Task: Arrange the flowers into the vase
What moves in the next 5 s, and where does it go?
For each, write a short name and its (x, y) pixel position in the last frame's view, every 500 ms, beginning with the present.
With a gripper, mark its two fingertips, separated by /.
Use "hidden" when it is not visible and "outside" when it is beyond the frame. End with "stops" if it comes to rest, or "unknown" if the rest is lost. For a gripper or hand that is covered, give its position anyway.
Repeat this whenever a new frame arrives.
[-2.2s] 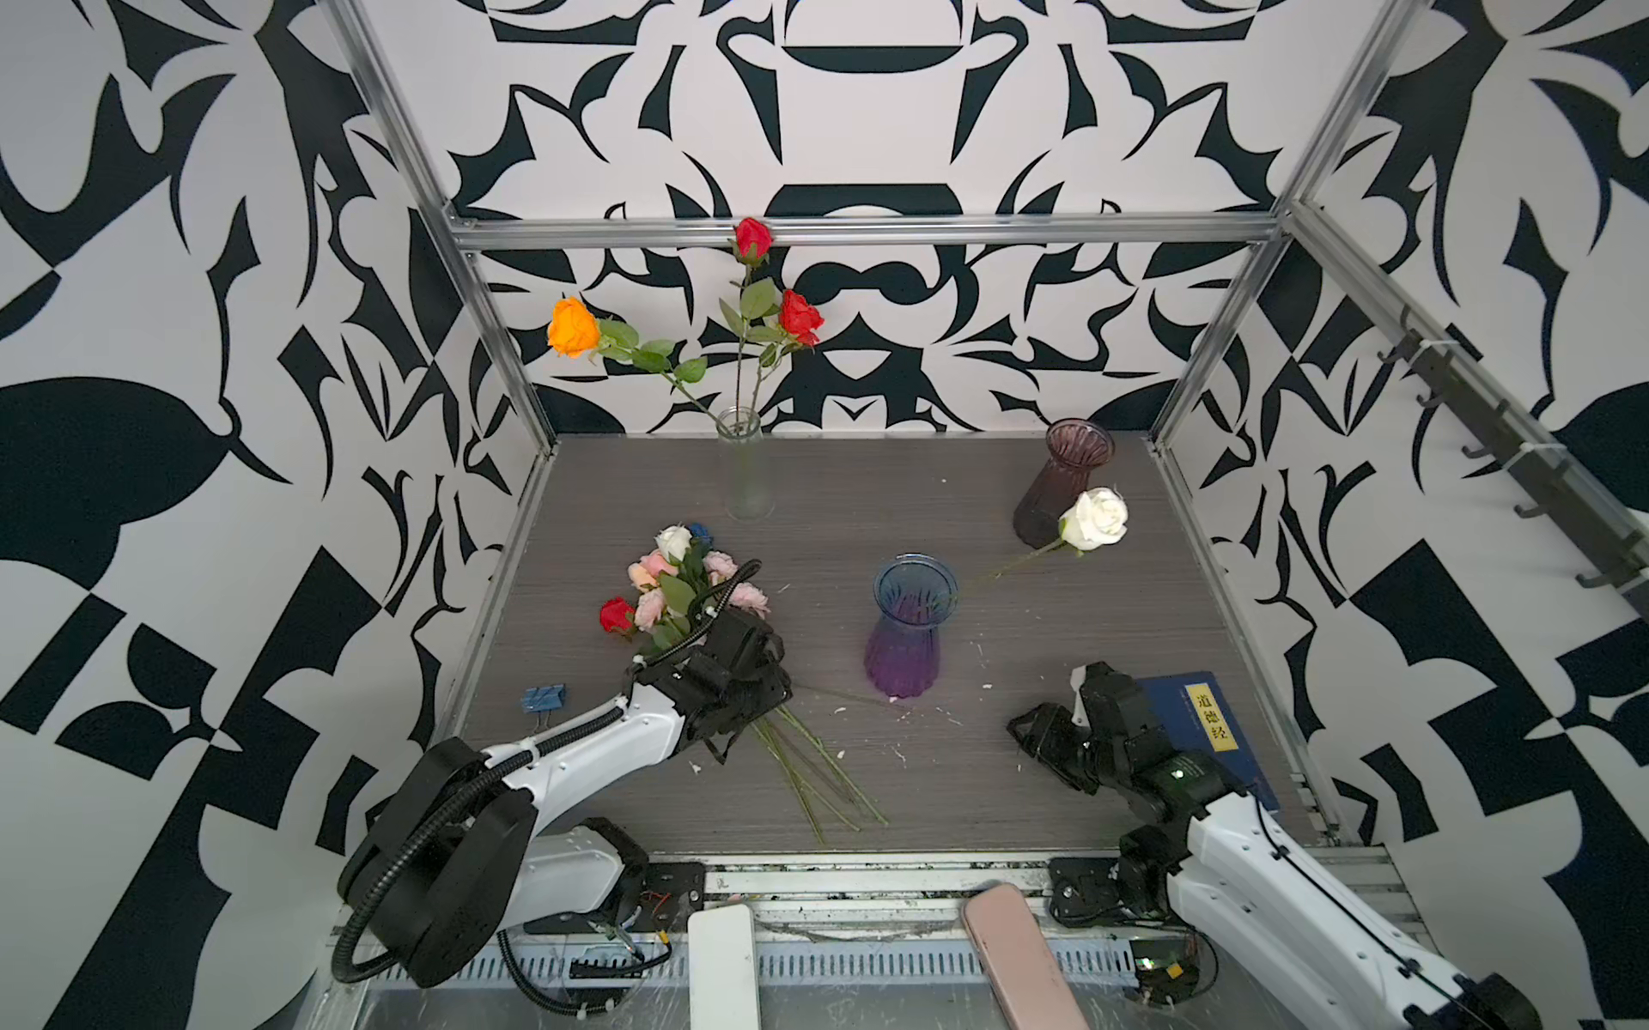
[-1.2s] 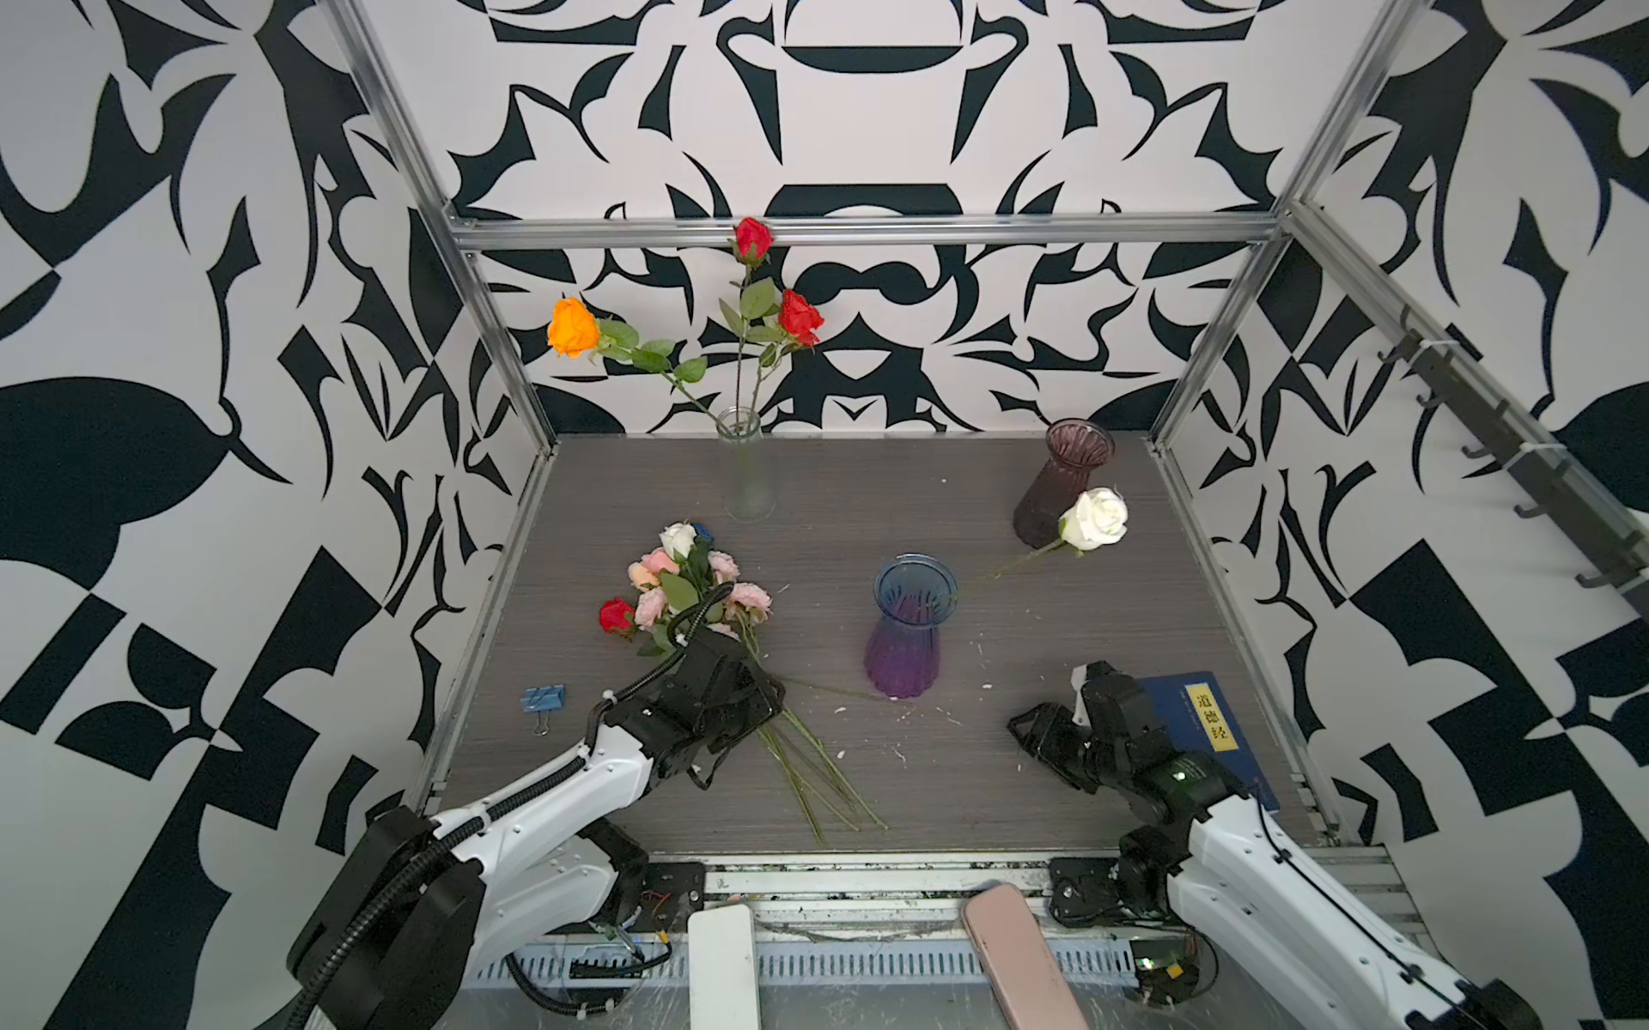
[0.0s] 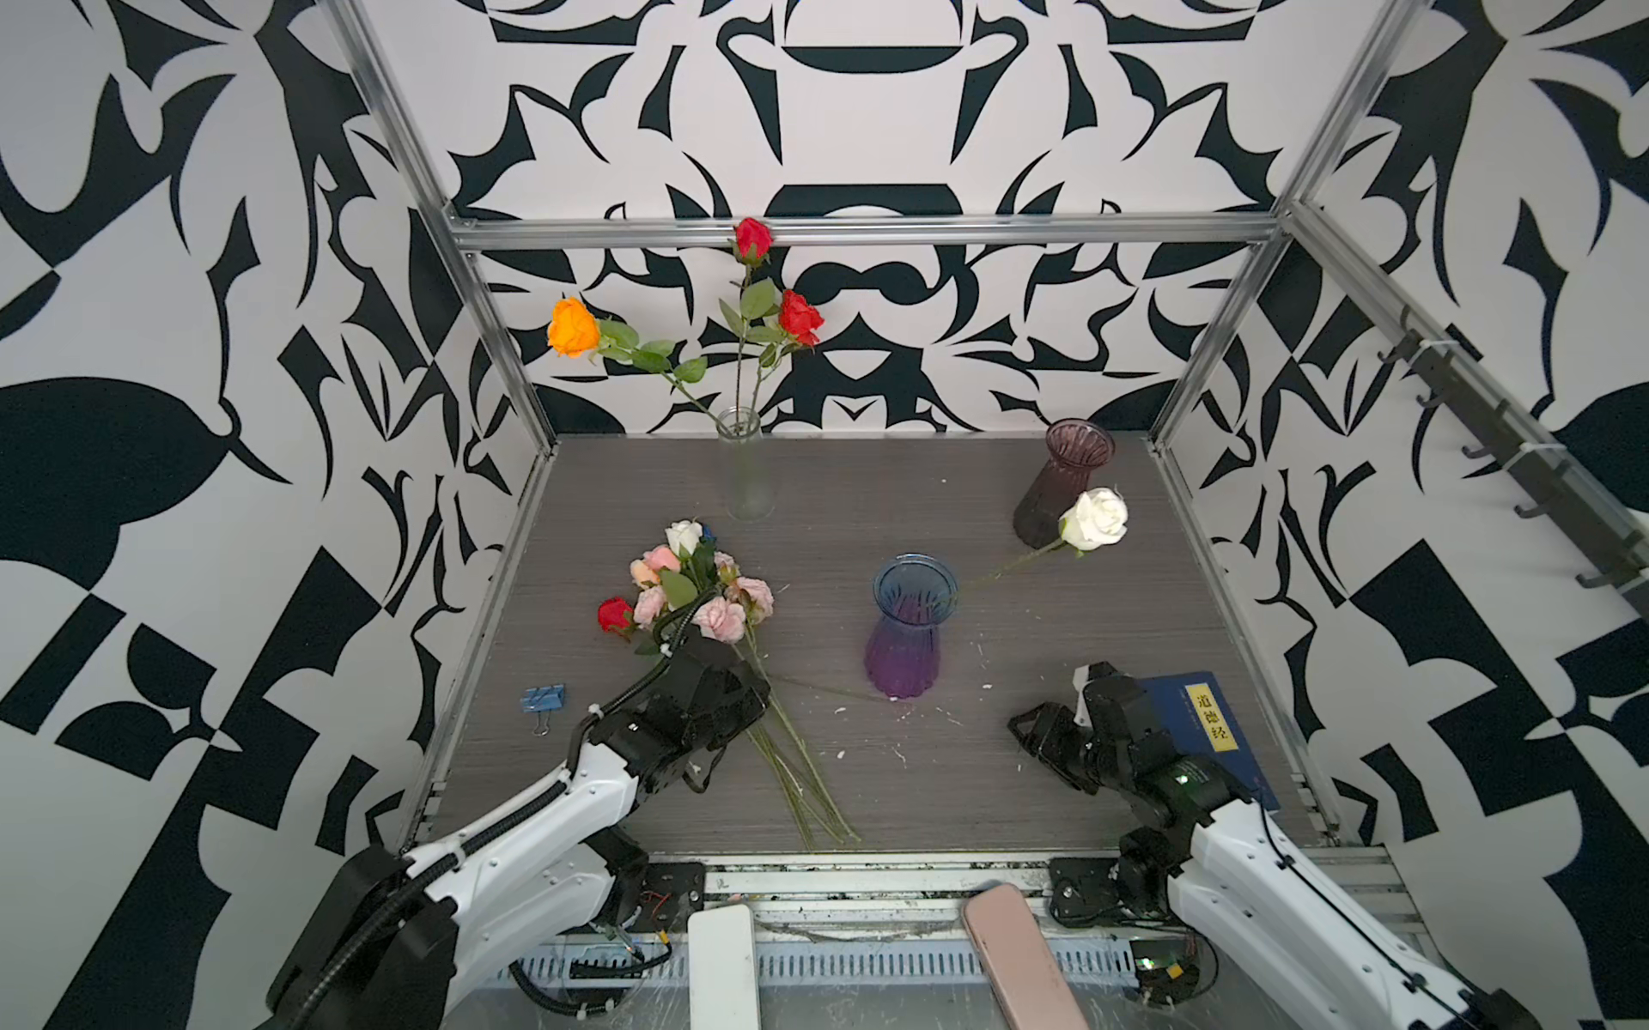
pink peony spray: (760, 669) (762, 592) (774, 432) (839, 404) (903, 462) (960, 531) (995, 572) stops
large white rose: (1041, 546) (1041, 546) (1041, 546) (1041, 546) (1034, 535) (1026, 519) (1025, 516) (1036, 530) stops
robot's left gripper: (764, 687)/(766, 686) (772, 634)/(773, 633) (784, 473)/(787, 476) (868, 464)/(870, 466) (899, 517)/(907, 527) (906, 547)/(928, 572) (826, 579)/(859, 601) (746, 661)/(778, 655) (736, 682)/(756, 669) stops

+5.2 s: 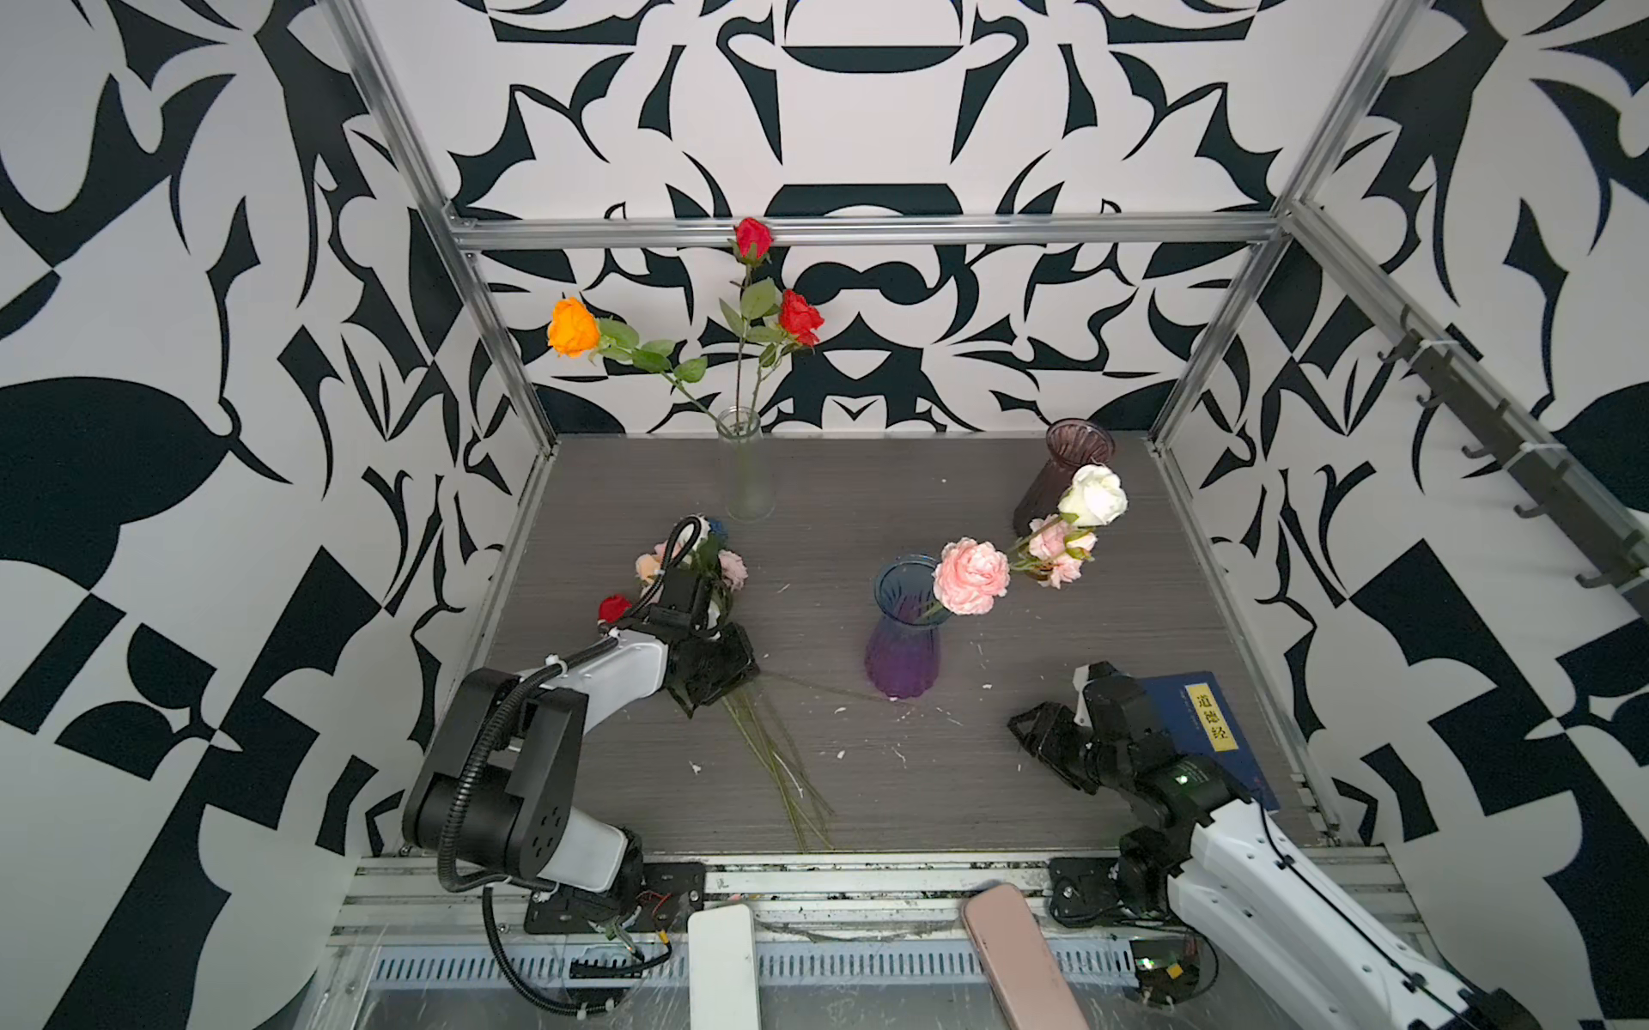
pink rose: (716, 667) (711, 621) (702, 532) (700, 445) (732, 382) (797, 388) (866, 460) (885, 486) (879, 483) (897, 478) (938, 480)
small white rose: (721, 639) (719, 597) (671, 654) (652, 681) stops
robot's left gripper: (756, 672)/(757, 671) (764, 615)/(765, 614) (755, 562)/(756, 561) (768, 491)/(769, 490) (818, 462)/(820, 463) (872, 467)/(874, 468) (900, 520)/(948, 544) (890, 523)/(943, 555) (874, 512)/(875, 512) (868, 516)/(869, 516) (927, 507)/(928, 507)

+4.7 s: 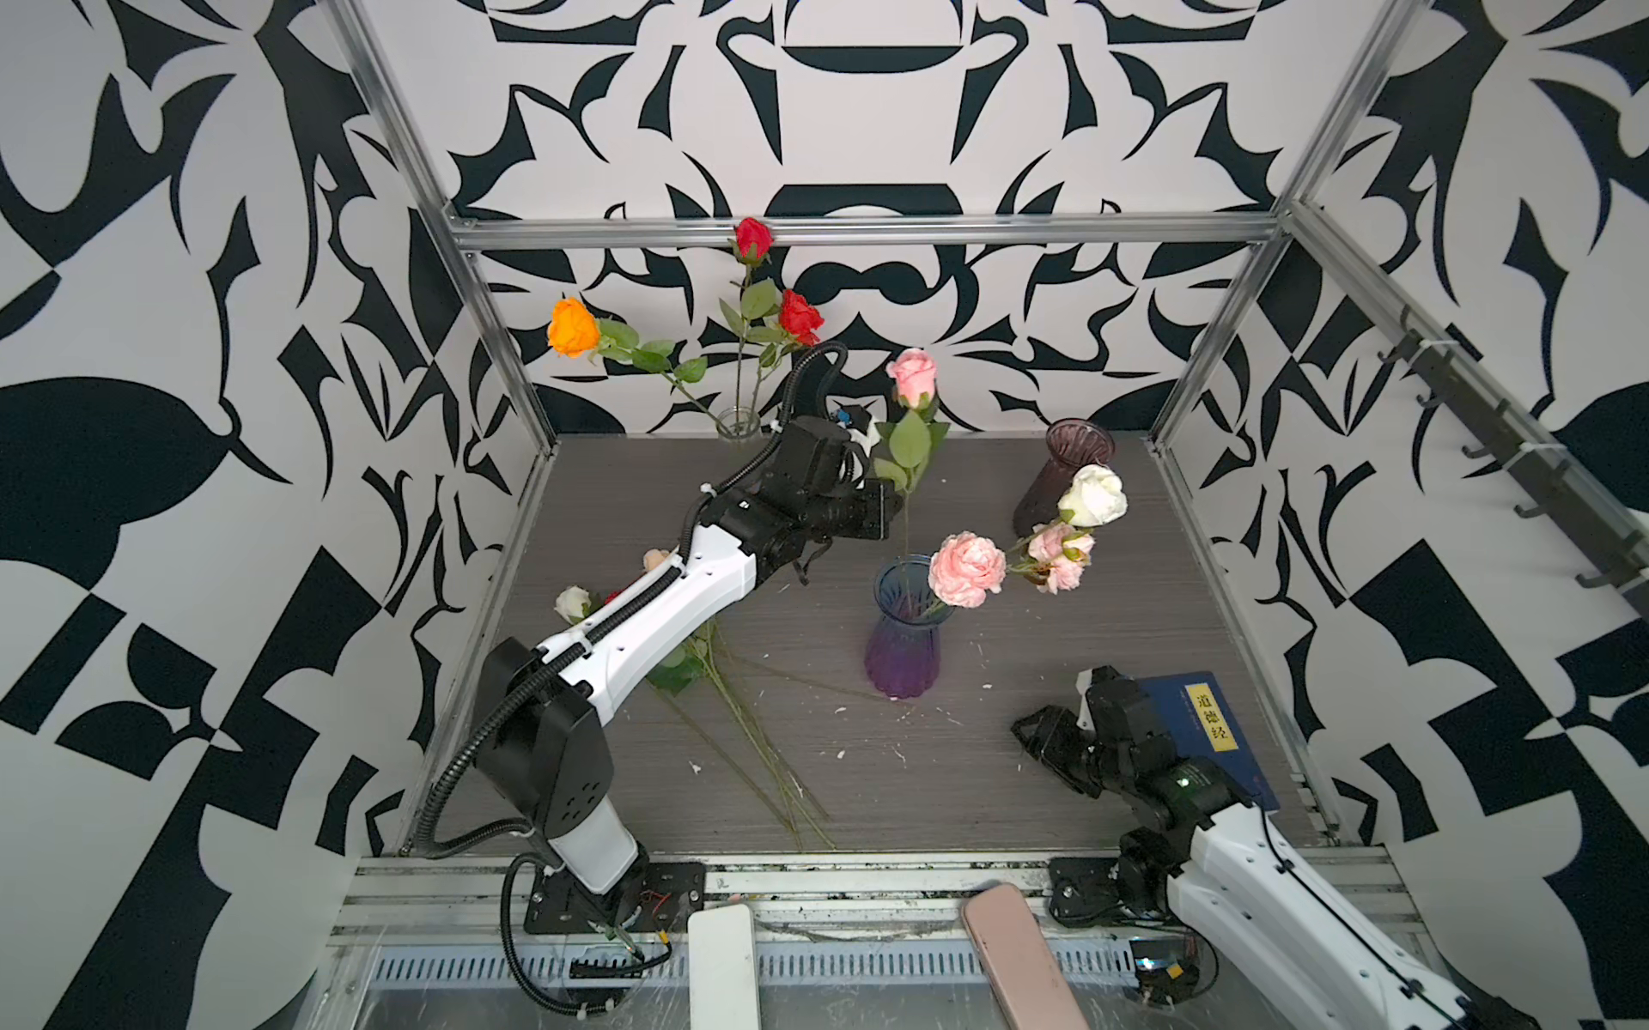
pink rose: (910, 476) (957, 483) stops
blue rose: (729, 644) (729, 644) (729, 644) (729, 644) (729, 644) (729, 644) (729, 644) (729, 644) (729, 644) (729, 639) (715, 613)
robot's left gripper: (903, 503)/(904, 503) (924, 511)/(925, 512) (876, 551)/(880, 552) (769, 671)/(793, 672) (733, 664)/(757, 657) (732, 675)/(752, 665) (745, 676)/(759, 669) (740, 670)/(756, 661) (735, 682)/(755, 670) (746, 681)/(748, 679) (738, 659)/(740, 658)

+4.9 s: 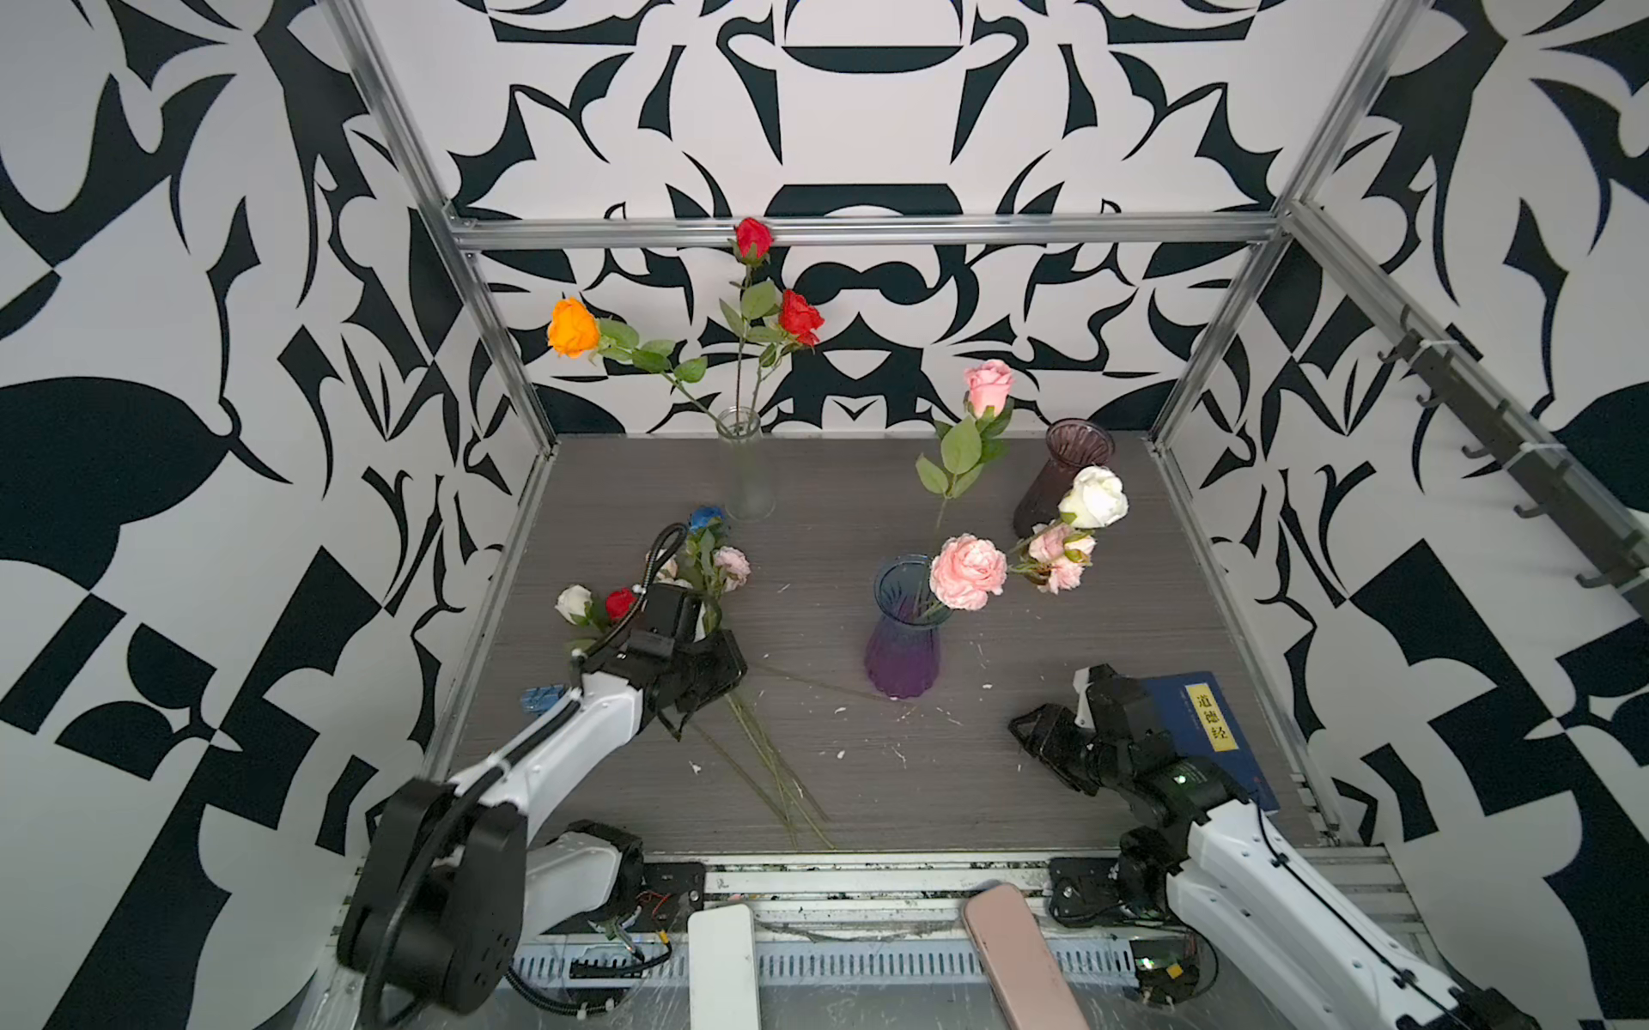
blue rose: (729, 631) (657, 541) (623, 427) (729, 353) (840, 412) (829, 489) (846, 480) (861, 470) stops
robot's left gripper: (743, 668)/(744, 667) (716, 608)/(717, 607) (716, 508)/(718, 508) (810, 454)/(811, 455) (873, 525)/(874, 525) (877, 553)/(899, 562) (832, 590)/(863, 602) (852, 565)/(888, 579) (845, 527)/(879, 534) (856, 501)/(884, 507) (882, 505)/(884, 506)

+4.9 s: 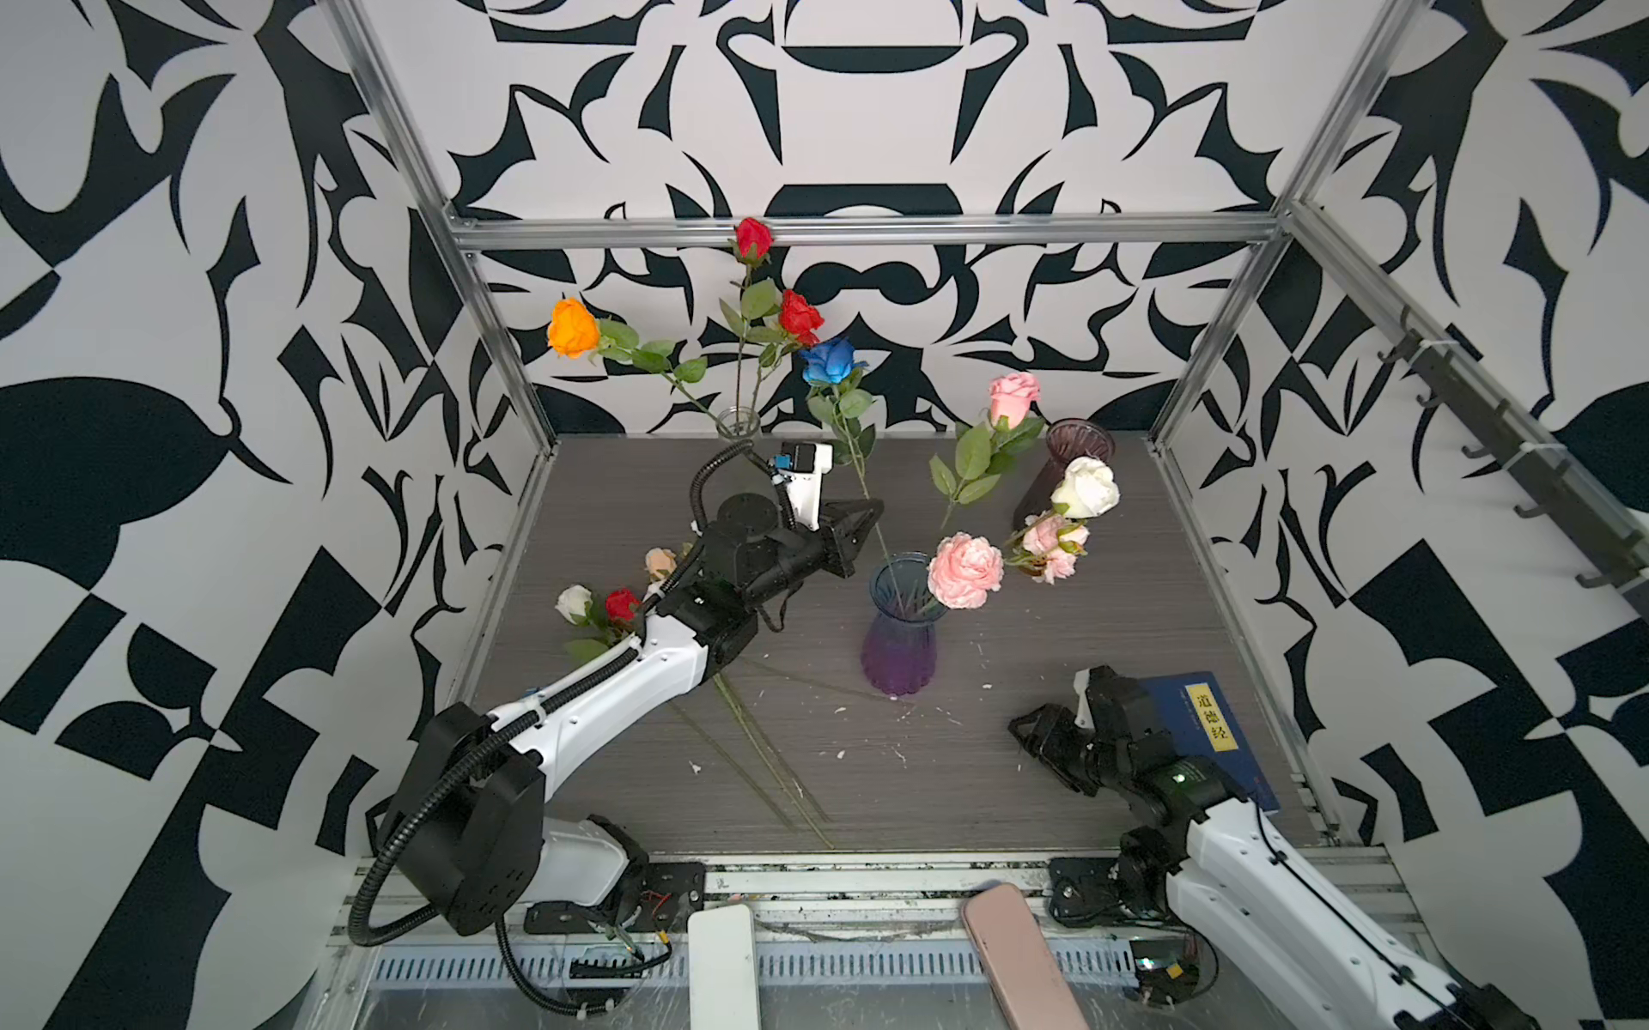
pink rose: (966, 484) (967, 482) (968, 484) (971, 488) (971, 489) (971, 489) (971, 489) (971, 489) (989, 490) (1014, 491) (1019, 487)
blue rose: (856, 463) (862, 460) (869, 444) (879, 465) (850, 479) (812, 507) (814, 502) (814, 502) (833, 491) (859, 475) (867, 466)
large white rose: (1033, 528) (1033, 528) (1033, 528) (1039, 530) (1041, 530) (1041, 530) (1041, 530) (1041, 530) (1051, 538) (1064, 547) (1064, 539)
robot's left gripper: (879, 504)/(882, 504) (891, 512)/(893, 513) (894, 495)/(895, 496) (901, 525)/(903, 526) (883, 527)/(912, 541) (829, 602)/(864, 630) (840, 675)/(875, 698) (865, 644)/(915, 679) (889, 620)/(942, 655) (903, 612)/(953, 649) (918, 594)/(963, 631)

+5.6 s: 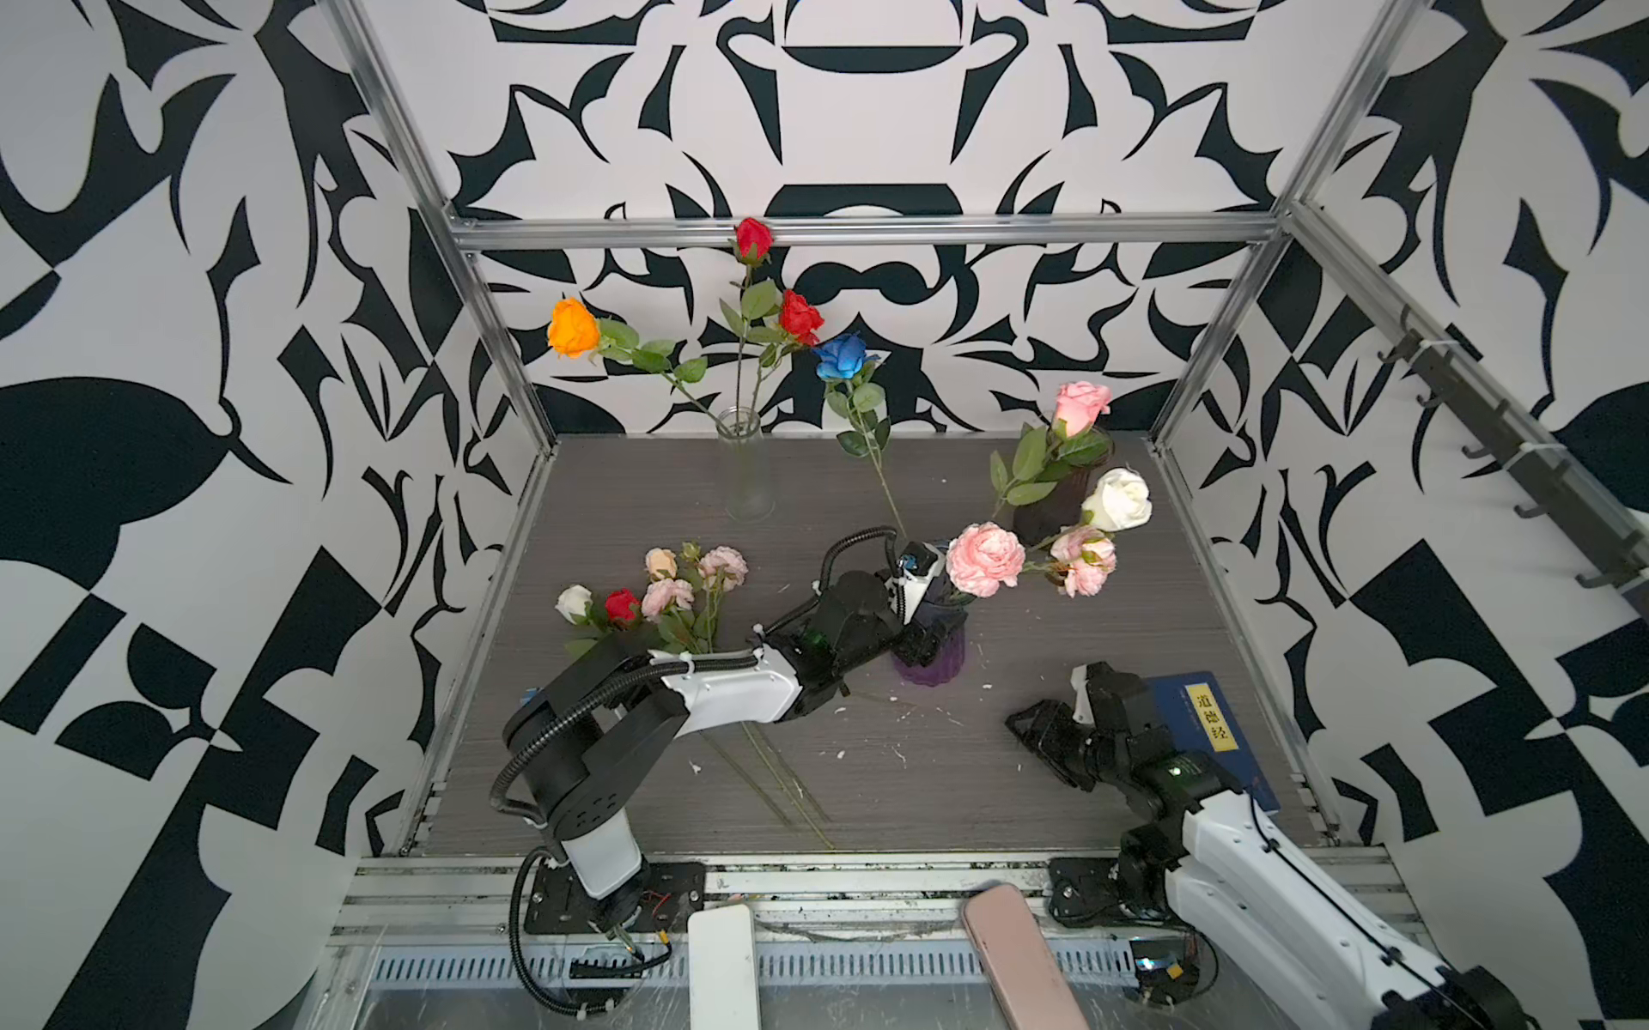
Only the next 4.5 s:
blue-purple glass vase: (938, 610) (948, 569) (968, 518) (974, 487) stops
pink peony spray: (1018, 569) (1026, 526) (1049, 468) (1057, 430) (1052, 420) stops
pink rose: (1026, 482) (1035, 445) (1053, 397) (1057, 366) (1052, 355) stops
blue rose: (876, 456) (889, 418) (916, 371) (931, 341) (922, 335) (916, 337) stops
large white rose: (1064, 530) (1071, 490) (1090, 432) (1098, 394) (1090, 384) stops
robot's left gripper: (925, 581)/(963, 613) (933, 541)/(969, 570) (964, 486)/(1000, 512) (966, 452)/(1002, 476) (962, 445)/(1002, 471) (948, 458)/(997, 488) (951, 432)/(1005, 464) (944, 468)/(992, 500) (964, 502)/(983, 513) (968, 508)/(988, 519)

